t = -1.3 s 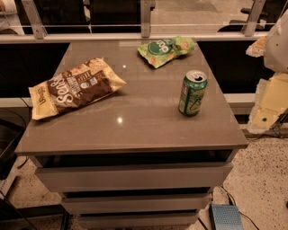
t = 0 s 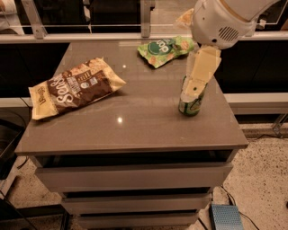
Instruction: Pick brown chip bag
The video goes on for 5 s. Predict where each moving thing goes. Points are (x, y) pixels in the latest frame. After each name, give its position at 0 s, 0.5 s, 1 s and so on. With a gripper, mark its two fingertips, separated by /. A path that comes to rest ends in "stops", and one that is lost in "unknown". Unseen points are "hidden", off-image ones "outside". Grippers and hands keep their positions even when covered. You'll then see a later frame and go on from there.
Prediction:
brown chip bag: (76, 89) (76, 89) (76, 89) (76, 89) (73, 89) (68, 89) (64, 89) (64, 87) (68, 81) (78, 65) (81, 51)
robot gripper: (187, 99)/(177, 23) (178, 98)/(170, 23) (153, 93)/(144, 26) (133, 91)/(125, 33) (121, 92)/(113, 42) (112, 95)/(104, 52) (105, 94)/(100, 62) (102, 83)/(99, 68) (101, 68)/(100, 60) (105, 43)/(104, 35) (106, 25)/(105, 17)

